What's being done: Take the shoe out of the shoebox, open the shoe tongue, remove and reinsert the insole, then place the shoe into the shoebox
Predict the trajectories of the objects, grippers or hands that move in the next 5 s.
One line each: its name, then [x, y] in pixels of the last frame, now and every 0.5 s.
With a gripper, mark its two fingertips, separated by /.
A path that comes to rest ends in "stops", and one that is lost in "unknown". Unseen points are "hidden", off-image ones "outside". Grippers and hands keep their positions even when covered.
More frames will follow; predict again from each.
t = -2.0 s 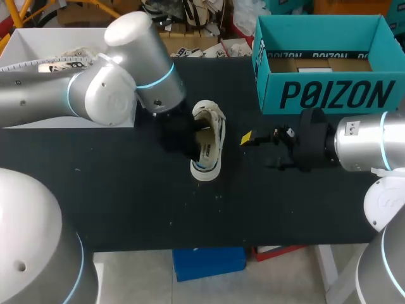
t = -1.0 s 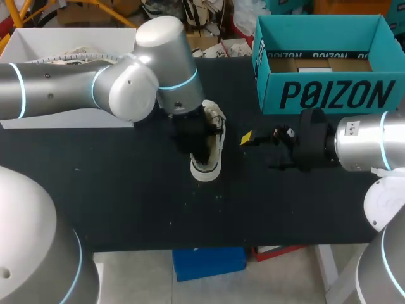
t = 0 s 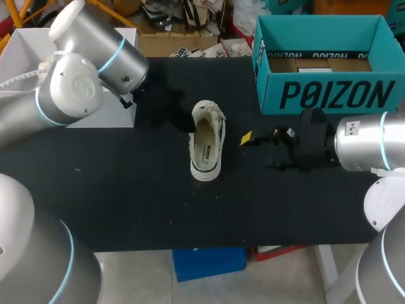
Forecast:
robot's left gripper: [197, 130]/[197, 130] [186, 113]/[186, 113] [195, 105]/[195, 105] [207, 115]/[207, 115] [207, 130]/[207, 130] [207, 115]/[207, 115] [184, 115]/[178, 121] [186, 103]/[163, 125] [173, 101]/[158, 129] [147, 105]/[143, 132] [143, 108]/[145, 134]
robot's right gripper: [243, 142]/[261, 161] [243, 142]/[261, 161] [243, 142]/[261, 161] [243, 142]/[261, 161] [243, 142]/[261, 161] [243, 142]/[261, 161] [243, 142]/[261, 161] [243, 142]/[261, 161] [243, 142]/[261, 161] [243, 142]/[261, 161] [253, 135]/[274, 151]

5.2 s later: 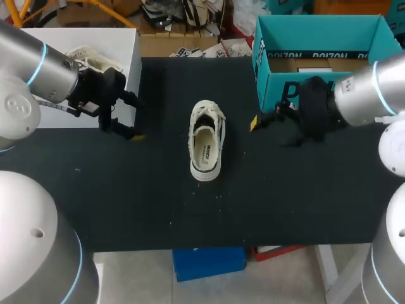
robot's right gripper: [252, 128]/[276, 142] [232, 120]/[262, 125] [225, 111]/[258, 111] [210, 117]/[242, 113] [210, 124]/[235, 119] [215, 125]/[230, 123] [214, 132]/[229, 130] [214, 138]/[228, 136] [218, 138]/[219, 138] stops

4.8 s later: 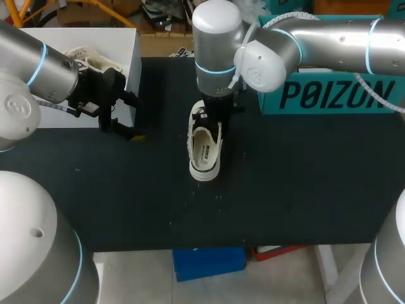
black and cream canvas shoe: [205, 140] [207, 127] [231, 87] [242, 75] [252, 63] [282, 50] [320, 37] [330, 38] [333, 44] [326, 56] [325, 66]
cream insole: [204, 145] [208, 132] [235, 92] [247, 80] [259, 68] [289, 54] [326, 41] [335, 41] [338, 47] [330, 60] [328, 70]
robot's right gripper: [218, 138]/[219, 138] [219, 119]/[220, 119] [243, 75]/[244, 75] [253, 52]/[254, 52] [256, 53]/[256, 53] [282, 38]/[282, 38] [319, 25]/[319, 24] [336, 24]/[336, 24] [328, 35]/[328, 35] [324, 48]/[324, 48] [321, 59]/[320, 59]

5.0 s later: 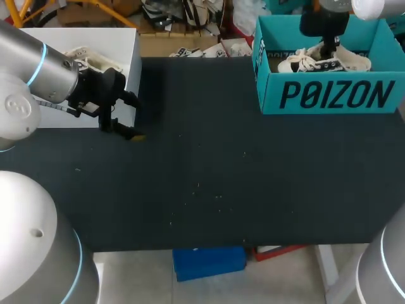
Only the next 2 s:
black and cream canvas shoe: [325, 66] [323, 72] [319, 78] stops
robot's right gripper: [321, 59]/[320, 59] [319, 66]/[319, 66] [318, 71]/[317, 67] [326, 62]/[325, 55] [325, 49]/[325, 42]

